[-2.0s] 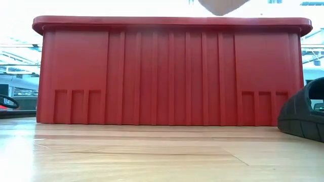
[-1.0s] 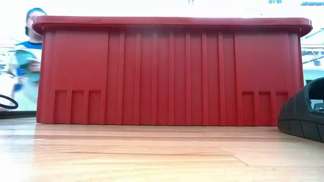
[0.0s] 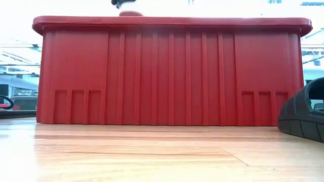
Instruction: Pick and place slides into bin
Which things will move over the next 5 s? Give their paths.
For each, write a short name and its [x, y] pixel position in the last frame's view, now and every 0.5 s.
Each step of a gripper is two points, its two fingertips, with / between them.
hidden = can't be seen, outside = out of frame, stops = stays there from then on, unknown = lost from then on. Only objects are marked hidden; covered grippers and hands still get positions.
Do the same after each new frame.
left gripper: [118, 8]/[127, 8] [120, 40]/[127, 39] [121, 63]/[128, 62] [124, 75]/[130, 74] [124, 75]/[130, 74] [128, 78]/[134, 77] [133, 84]/[139, 83] [134, 86]/[141, 85] [131, 84]/[144, 82] [126, 76]/[143, 74] [117, 54]/[134, 52]

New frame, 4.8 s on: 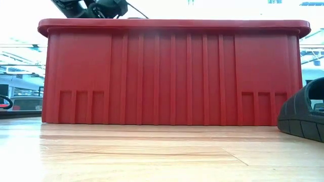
left gripper: [120, 64]/[138, 62] [112, 39]/[130, 37] outside outside outside outside outside outside outside outside [312, 63]/[323, 56]

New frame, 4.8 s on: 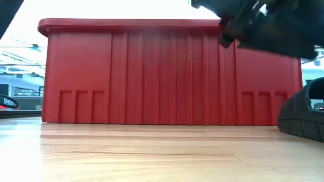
left gripper: [313, 58]/[323, 50] [312, 72]/[323, 67] [311, 86]/[323, 84] [306, 96]/[320, 96] [285, 91]/[308, 91] [273, 91]/[298, 90] [288, 89]/[302, 85] outside outside outside outside

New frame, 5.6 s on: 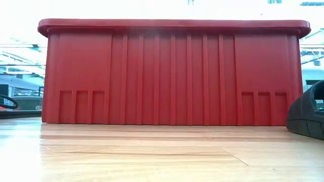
black slide sandal: [314, 112] [314, 112] [314, 112] [314, 112] [313, 108] [308, 87] hidden hidden hidden hidden hidden

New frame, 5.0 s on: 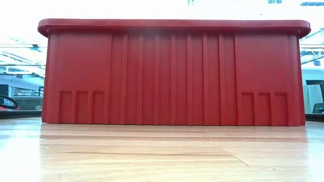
right gripper: outside outside [184, 28]/[190, 29] [188, 53]/[194, 54] [185, 74]/[191, 75] [182, 90]/[188, 91] [180, 98]/[187, 99] [181, 98]/[187, 99] stops

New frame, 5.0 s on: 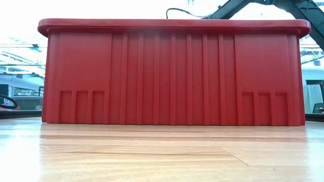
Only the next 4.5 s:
right gripper: [179, 98]/[189, 99] [177, 95]/[192, 96] [176, 92]/[192, 93] [175, 89]/[192, 90] [177, 72]/[194, 74] [179, 51]/[196, 53] outside outside outside outside

